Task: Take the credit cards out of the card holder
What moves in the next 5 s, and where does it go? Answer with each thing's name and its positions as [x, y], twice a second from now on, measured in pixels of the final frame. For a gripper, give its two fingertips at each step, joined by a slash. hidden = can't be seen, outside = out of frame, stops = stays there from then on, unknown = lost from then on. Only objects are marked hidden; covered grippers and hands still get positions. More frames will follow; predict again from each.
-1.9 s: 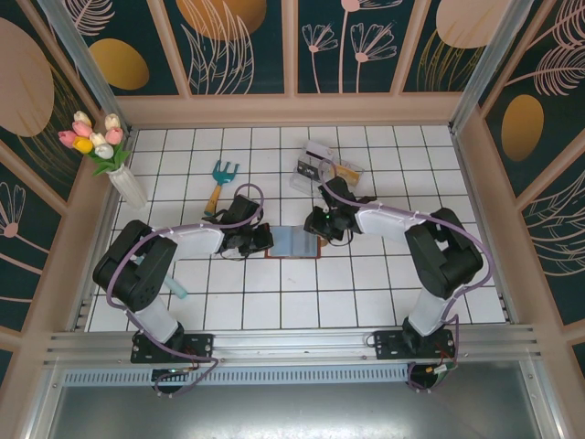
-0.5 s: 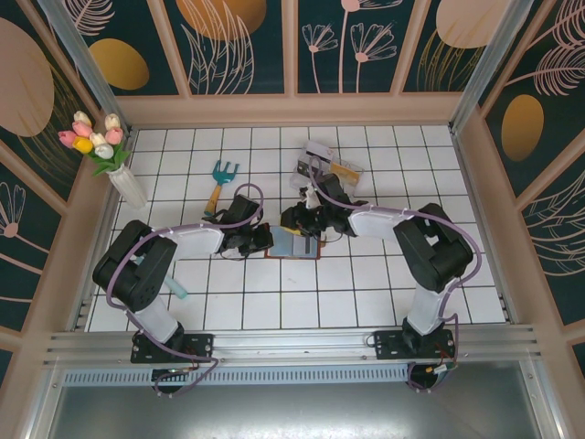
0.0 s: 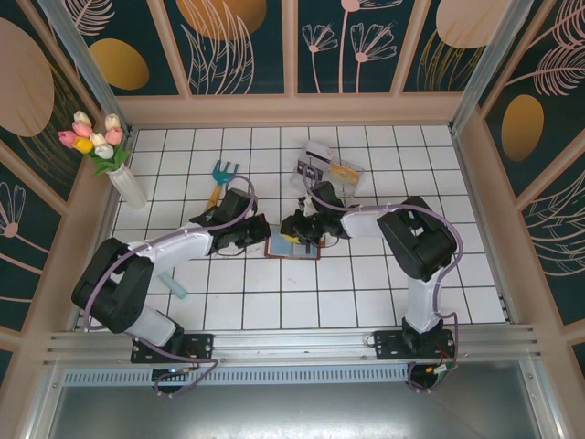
robot's left gripper: [269, 230]/[269, 230] [275, 241]/[276, 241] stops
robot's right gripper: [278, 232]/[283, 235] [284, 231]/[286, 232] [306, 226]/[313, 229] [305, 232]/[313, 235] [301, 230]/[307, 232] [283, 227]/[288, 230] [301, 225]/[309, 229] [303, 229]/[312, 232] [304, 231]/[311, 234] stops

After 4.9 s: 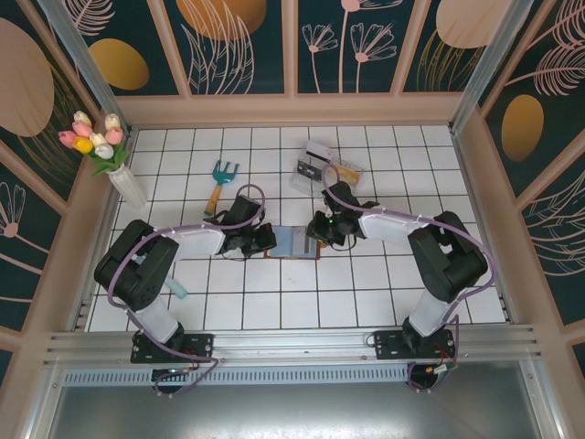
white card with black stripe: [303, 241] [303, 241] [295, 239] [291, 238] [286, 239] stops
robot's right gripper: [307, 233]/[312, 234] [309, 233]/[310, 234] [291, 227]/[295, 229] [284, 226]/[290, 228] [280, 229]/[288, 231] [277, 227]/[290, 230] [275, 228]/[291, 231] [279, 224]/[295, 227] [287, 229]/[293, 231] [289, 236]/[293, 237] [289, 237]/[293, 239]

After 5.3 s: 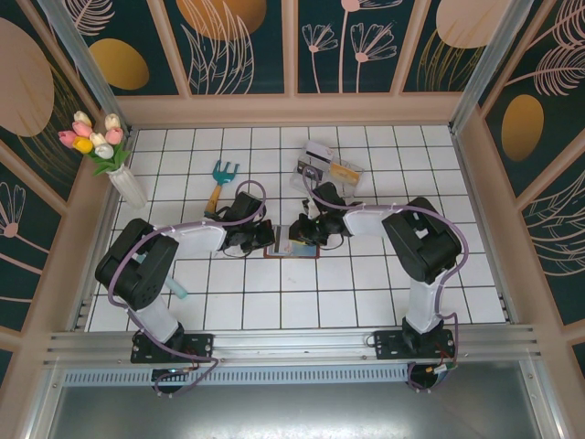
white card with black stripe: [283, 241] [288, 240] [301, 241] [305, 232] [299, 199] [296, 170] [293, 161] [289, 155] [299, 138] [314, 140] [316, 144]
robot's left gripper: [273, 238]/[273, 238] [272, 238]/[273, 238] [272, 237]/[273, 237] [277, 220]/[282, 219] [275, 190]/[288, 181] [295, 162]/[295, 162] [287, 146]/[287, 146] [282, 144]/[283, 144] [263, 165]/[275, 150] [241, 198]/[259, 179] [243, 202]/[261, 184]
robot's right gripper: [287, 237]/[291, 238] [294, 237]/[295, 237] [307, 236]/[308, 236] [311, 228]/[311, 228] [308, 191]/[308, 191] [308, 171]/[308, 171] [302, 164]/[303, 168] [294, 162]/[294, 164] [305, 146]/[305, 146] [319, 144]/[319, 144] [324, 142]/[325, 142]

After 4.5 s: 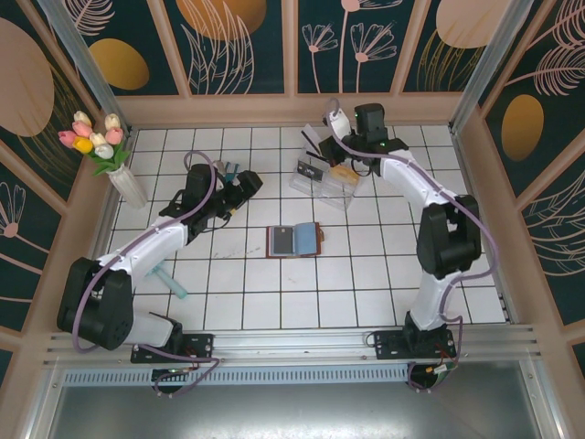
white card with black stripe: [314, 140] [316, 144] [318, 148] stops
robot's left gripper: [241, 198]/[259, 180] [243, 203]/[261, 184] [248, 206]/[264, 187] [250, 208]/[266, 189] [250, 208]/[266, 190] [255, 219]/[273, 206] [264, 230]/[277, 223] [271, 235]/[277, 231] [272, 238]/[277, 235] stops
robot's right gripper: [319, 143]/[320, 143] [325, 142]/[325, 142] [328, 149]/[329, 149] [324, 154]/[327, 148] [324, 141]/[329, 133] [307, 177]/[319, 173] [290, 216]/[299, 217] [285, 227]/[295, 228] [287, 232]/[297, 232] stops

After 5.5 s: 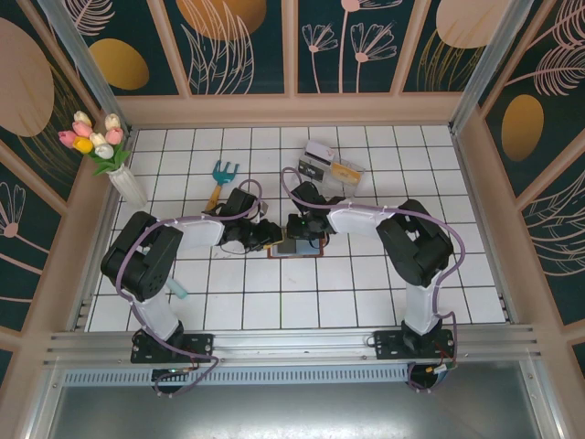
black card: [287, 240] [288, 240] [294, 241] [303, 242] [304, 242] [304, 243] [304, 243] [304, 243] [304, 243] [296, 241] [284, 237]
robot's left gripper: [278, 241]/[284, 238] [285, 240]/[290, 238] [292, 236]/[298, 234] [301, 235]/[307, 232] [297, 230]/[301, 228] [298, 235]/[301, 234] [293, 243]/[297, 241] [295, 244]/[300, 241] [297, 244]/[297, 244] [288, 243]/[288, 243] [279, 236]/[280, 236]
robot's right gripper: [289, 232]/[296, 232] [292, 232]/[298, 233] [304, 204]/[312, 206] [308, 205]/[315, 208] [308, 207]/[313, 209] [306, 232]/[308, 232] [308, 238]/[312, 239] [308, 238]/[311, 239] [308, 238]/[311, 239] [308, 237]/[311, 238] [305, 227]/[310, 228]

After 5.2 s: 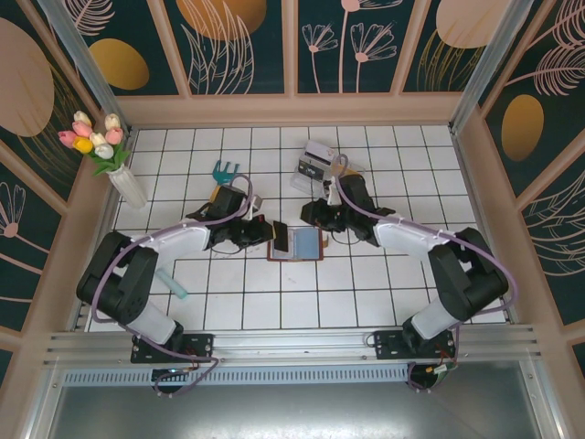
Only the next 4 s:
black card: [280, 236] [287, 195] [291, 171] [295, 163] [299, 157] [302, 151] [304, 154] [307, 164] [310, 169]
robot's left gripper: [275, 234]/[275, 234] [278, 200]/[278, 200] [282, 174]/[282, 173] [281, 172]/[281, 172] [254, 187]/[269, 172] [240, 197]/[260, 184] [230, 201]/[254, 188] [233, 202]/[257, 190] [237, 206]/[261, 195]
robot's right gripper: [299, 213]/[305, 215] [304, 191]/[312, 196] [304, 173]/[305, 175] [302, 171]/[302, 172] [319, 155]/[319, 155] [315, 152]/[315, 152] [310, 150]/[310, 149] [311, 165]/[312, 164] [316, 166]/[317, 165]

